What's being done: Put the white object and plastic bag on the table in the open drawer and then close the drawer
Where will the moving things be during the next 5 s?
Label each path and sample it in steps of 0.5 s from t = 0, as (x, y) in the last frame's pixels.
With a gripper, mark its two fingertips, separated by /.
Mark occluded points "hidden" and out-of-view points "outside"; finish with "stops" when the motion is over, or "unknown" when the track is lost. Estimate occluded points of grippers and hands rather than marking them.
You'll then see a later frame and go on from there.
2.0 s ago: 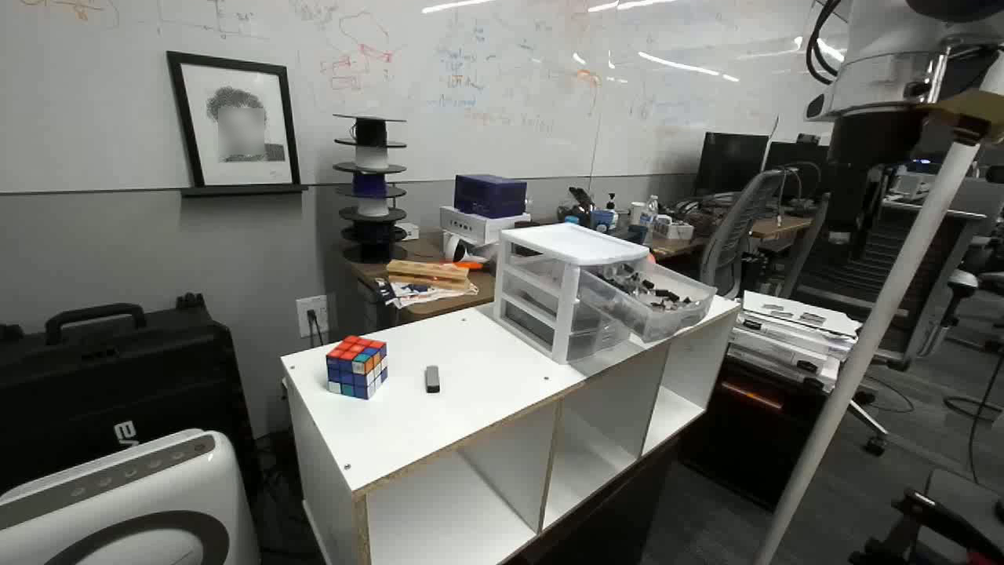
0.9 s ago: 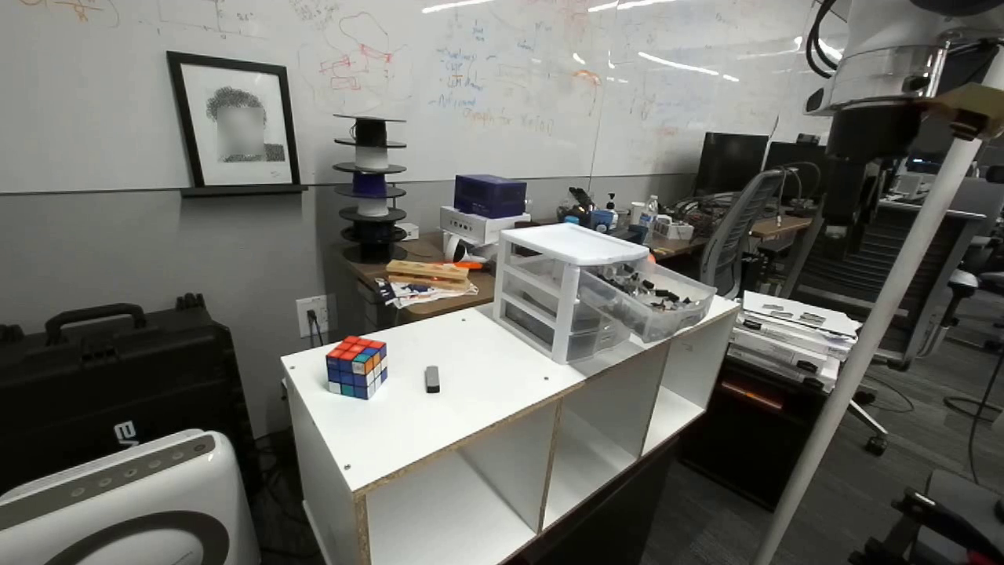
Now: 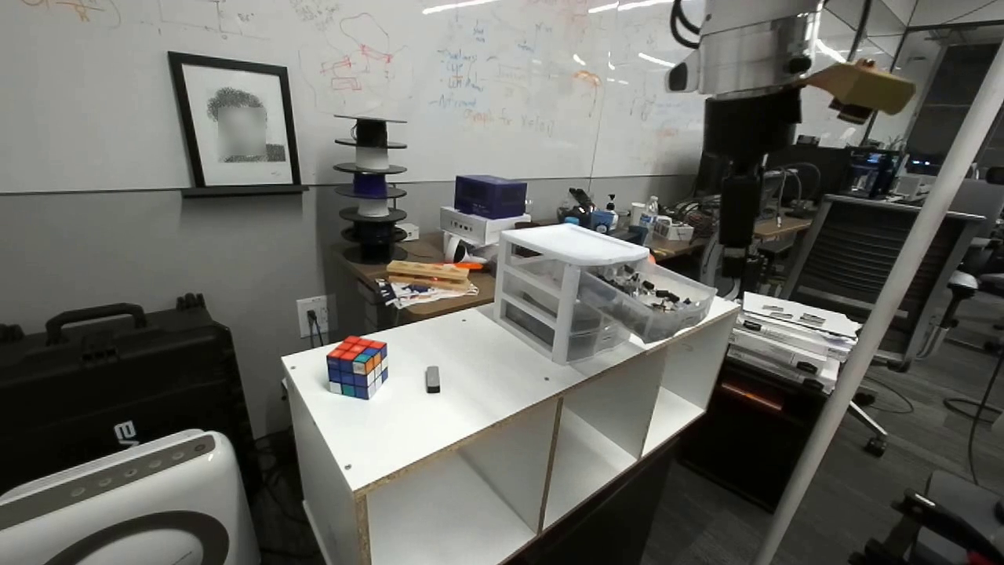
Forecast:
small white and grey block: (433, 378) (433, 378) (433, 378) (433, 378) (433, 378) (433, 378) (433, 378) (434, 378) (442, 380) (459, 371) (469, 307)
gripper: (738, 241)/(733, 274) (616, 289)/(605, 323) (533, 333)/(519, 377) (493, 340)/(462, 379) (480, 348)/(436, 376) (473, 358)/(426, 382) (468, 368)/(419, 390) (458, 377)/(422, 392) (453, 387)/(442, 392) (471, 378)/(462, 384) (485, 313)/(476, 320)

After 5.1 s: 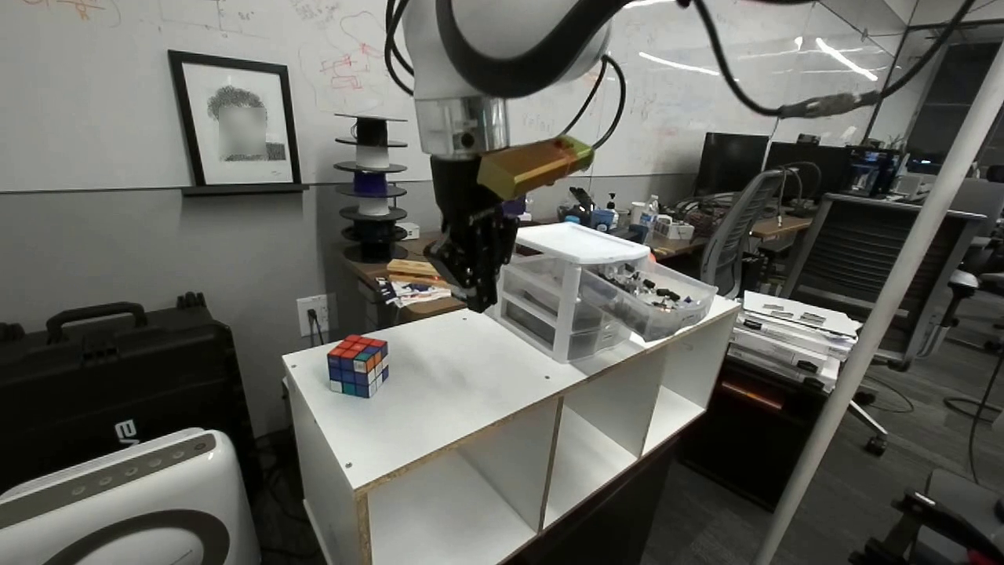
small white and grey block: (471, 298) (551, 200) (654, 180) (695, 224) (675, 263) (659, 295) stops
gripper: (488, 301)/(478, 308) (565, 195)/(555, 199) (689, 183)/(680, 184) (718, 248)/(711, 250) (690, 287)/(683, 289) (680, 262)/(665, 269) (722, 187)/(708, 195) (724, 207)/(711, 214) (669, 259)/(651, 263) (635, 277)/(614, 279) (621, 292)/(598, 293)

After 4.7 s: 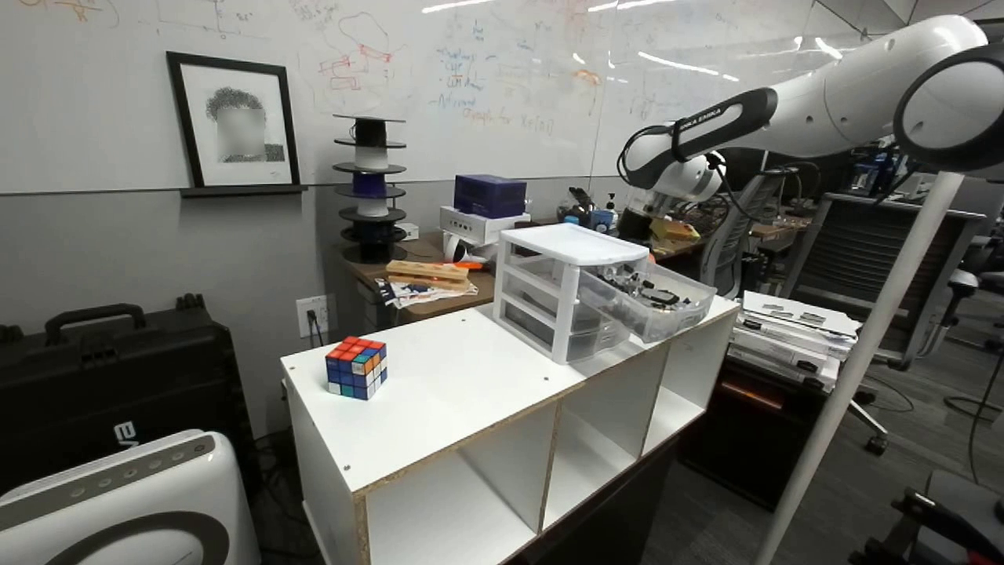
clear plastic bag with green contents: hidden hidden hidden hidden (635, 234) (657, 214) (708, 242) (730, 270) (702, 269) (683, 273) (670, 281)
gripper: (624, 283)/(602, 284) (619, 298)/(601, 299) (608, 299)/(603, 299) (616, 291)/(614, 292) (627, 236)/(625, 237) (639, 214)/(636, 214) (699, 253)/(698, 254) (724, 296)/(723, 298) (687, 283)/(686, 284) (669, 277)/(668, 279) (662, 279)/(653, 288)

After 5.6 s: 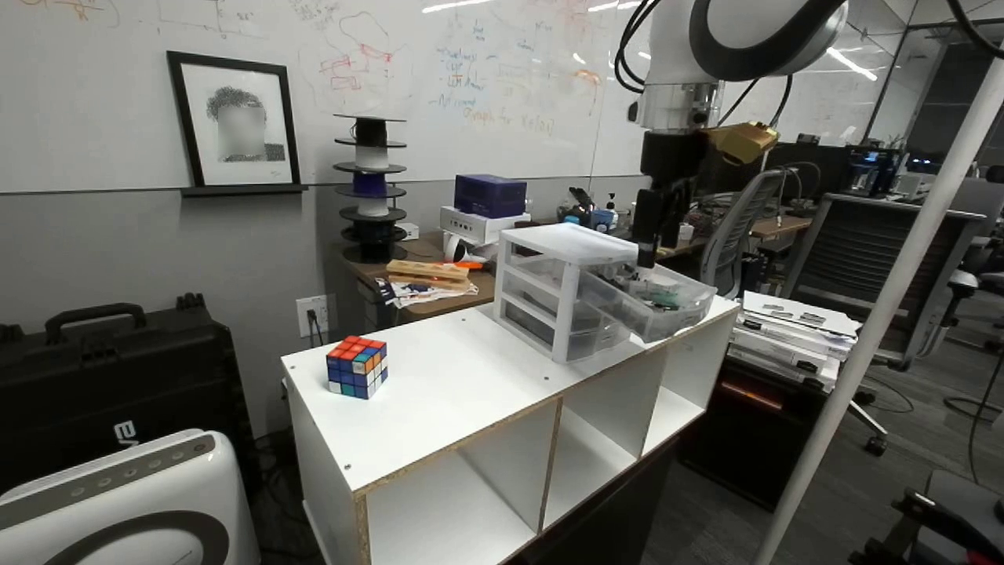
clear plastic bag with green contents: (654, 290) (654, 290) (654, 290) (654, 290) (654, 290) (648, 288) (626, 278) (599, 269) (587, 265) stops
clear plastic drawer: (642, 297) (642, 297) (642, 297) (642, 297) (642, 297) (632, 292) (608, 281) (583, 268) (573, 264) stops
gripper: (667, 247)/(647, 267) (727, 265)/(709, 291) (771, 294)/(753, 323) (758, 309)/(739, 327) (735, 340)/(730, 345) (707, 325)/(706, 326) (679, 310)/(677, 311) (640, 298)/(639, 298) (627, 289)/(626, 290) (666, 292)/(664, 294) (741, 206)/(740, 207)

